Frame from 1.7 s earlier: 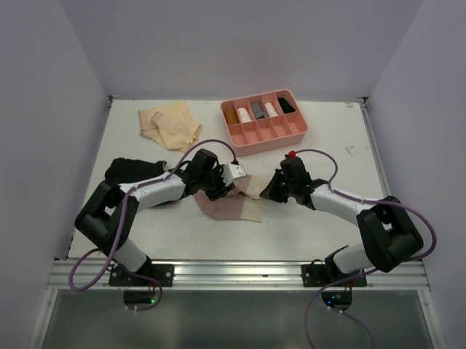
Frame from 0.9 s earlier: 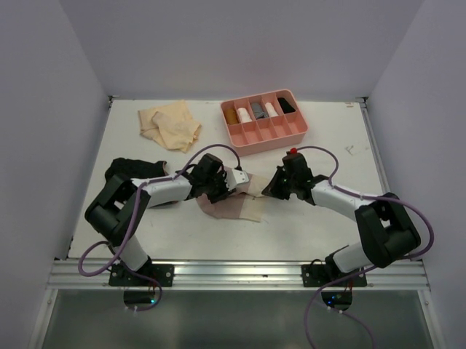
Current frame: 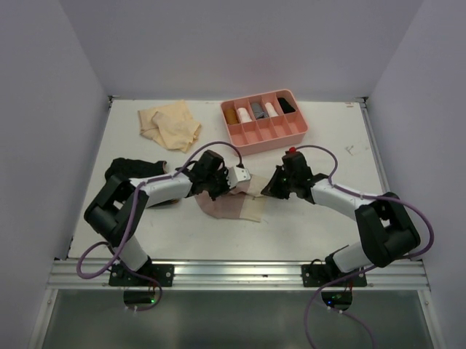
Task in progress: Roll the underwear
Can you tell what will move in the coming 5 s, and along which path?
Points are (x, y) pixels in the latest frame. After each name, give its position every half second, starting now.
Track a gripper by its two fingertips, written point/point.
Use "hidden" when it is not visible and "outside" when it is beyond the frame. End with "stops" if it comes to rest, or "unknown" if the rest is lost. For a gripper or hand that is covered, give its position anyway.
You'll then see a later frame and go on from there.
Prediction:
pink underwear with cream waistband: (230, 196) (229, 196) (230, 197) (232, 203) (233, 207) (233, 208) (232, 208) (230, 207) (233, 211) stops
robot's left gripper: (227, 192)/(227, 192) (225, 190)/(225, 190) (218, 195)/(218, 195) (213, 208)/(213, 208) (214, 223)/(214, 223) (217, 228)/(217, 228) (223, 214)/(225, 221) (205, 176)/(207, 179) (203, 195)/(206, 197) (199, 188)/(204, 192) (205, 181)/(208, 184)
robot's right gripper: (263, 192)/(263, 192) (261, 189)/(261, 189) (261, 198)/(261, 198) (257, 213)/(257, 213) (260, 220)/(261, 220) (257, 210)/(259, 210) (255, 222)/(258, 222) (259, 222)/(260, 222) (233, 203)/(233, 203) (222, 225)/(223, 225) (224, 200)/(226, 200)

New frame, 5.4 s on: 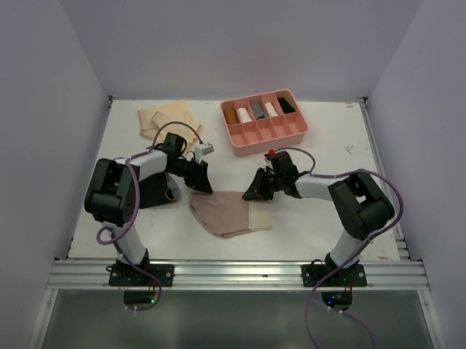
robot's left gripper: (211, 190)/(213, 192) (214, 180)/(217, 182) (209, 186)/(211, 196) (212, 213)/(209, 225) (216, 221)/(214, 226) (215, 225)/(215, 225) (215, 226)/(215, 226) (214, 227)/(214, 227) (214, 226)/(214, 226) (214, 216)/(214, 216) (220, 202)/(220, 202)
robot's right gripper: (243, 196)/(245, 197) (251, 200)/(253, 201) (237, 195)/(239, 195) (235, 218)/(238, 218) (253, 207)/(259, 204) (261, 229)/(267, 224) (258, 230)/(262, 224) (256, 233)/(258, 229) (257, 230)/(257, 230) (256, 234)/(256, 234) (258, 228)/(258, 228)

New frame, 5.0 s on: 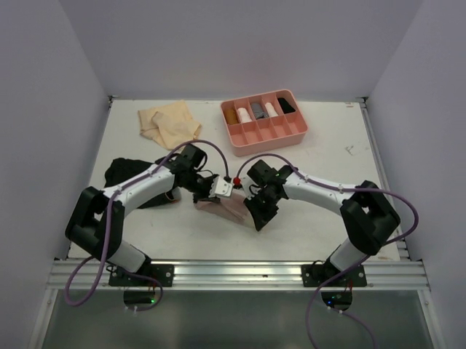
pink underwear with cream waistband: (229, 209) (231, 206) (231, 200) (232, 196) (234, 194) (237, 192) (240, 193) (244, 201) (243, 208) (231, 206) (234, 204)
robot's left gripper: (220, 202)/(220, 202) (224, 193)/(224, 193) (227, 186)/(227, 186) (230, 182)/(230, 182) (234, 178)/(234, 178) (235, 175)/(235, 176) (240, 170)/(239, 175) (234, 163)/(235, 169) (224, 185)/(226, 187) (230, 185)/(231, 186) (233, 173)/(235, 175)
robot's right gripper: (258, 228)/(258, 228) (259, 219)/(259, 219) (259, 213)/(259, 213) (262, 210)/(262, 210) (259, 210)/(268, 209) (255, 192)/(264, 192) (249, 187)/(256, 188) (256, 203)/(256, 203) (255, 215)/(255, 215) (239, 216)/(239, 216) (244, 206)/(247, 209)

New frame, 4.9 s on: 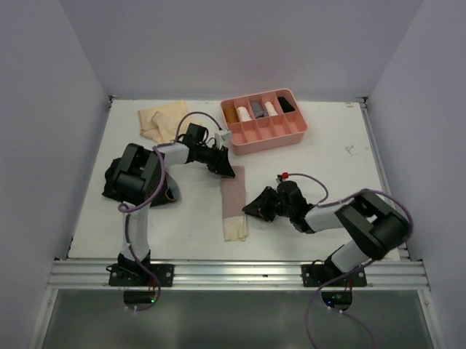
robot's left gripper: (233, 173)/(235, 175) (225, 175)/(227, 178) (211, 172)/(213, 173) (207, 174)/(210, 176) (206, 177)/(208, 181) (218, 211)/(217, 218) (223, 232)/(219, 239) (226, 234)/(221, 239) (228, 238)/(227, 239) (228, 236)/(228, 236) (236, 212)/(236, 212)
robot's right gripper: (243, 208)/(246, 211) (242, 184)/(243, 184) (222, 185)/(222, 185) (227, 188)/(227, 188) (225, 175)/(225, 176) (231, 213)/(231, 213) (229, 212)/(230, 212) (229, 212)/(230, 212) (229, 213)/(229, 213) (229, 213)/(229, 213) (232, 217)/(232, 217)

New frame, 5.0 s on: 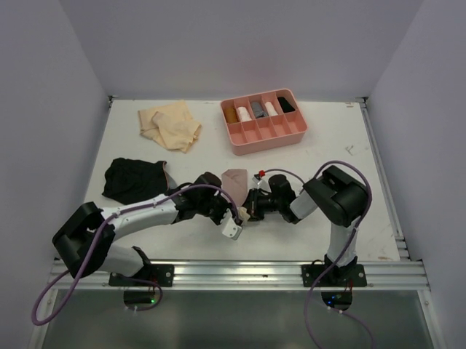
robot's left gripper: (235, 211)/(235, 211) (235, 212)/(235, 212) (232, 208)/(232, 208) (232, 205)/(232, 205) (234, 198)/(231, 204) (234, 180)/(232, 187) (223, 185)/(222, 194) (227, 212)/(225, 220) (227, 210)/(224, 219) (225, 214)/(223, 219) (227, 215)/(227, 215)
robot's right gripper: (232, 217)/(232, 218) (228, 196)/(228, 197) (227, 202)/(228, 202) (228, 198)/(229, 199) (235, 174)/(236, 175) (241, 192)/(242, 192) (228, 206)/(228, 207) (226, 209)/(226, 209) (223, 199)/(224, 199) (224, 204)/(225, 205) (241, 182)/(244, 181)

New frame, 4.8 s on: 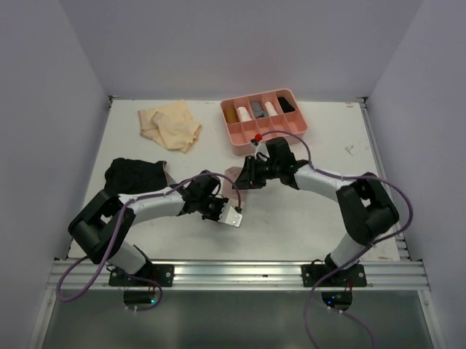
pink underwear with cream waistband: (234, 193) (236, 192) (230, 199) (224, 207) (223, 209) (223, 208) (227, 204) (233, 194) (235, 191) (234, 199) (234, 204)
robot's left gripper: (226, 216)/(226, 216) (229, 214)/(229, 214) (227, 222)/(227, 222) (219, 233)/(219, 233) (219, 233)/(219, 233) (219, 233)/(219, 233) (217, 230)/(217, 231) (213, 193)/(213, 195) (216, 194)/(217, 196) (220, 217)/(221, 219) (225, 210)/(226, 213)
robot's right gripper: (233, 188)/(235, 188) (260, 197)/(263, 195) (243, 228)/(246, 222) (227, 235)/(228, 228) (221, 244)/(222, 237) (223, 241)/(224, 237) (220, 241)/(220, 241) (222, 242)/(223, 239) (225, 213)/(228, 210) (231, 209)/(234, 206) (235, 222)/(238, 218)

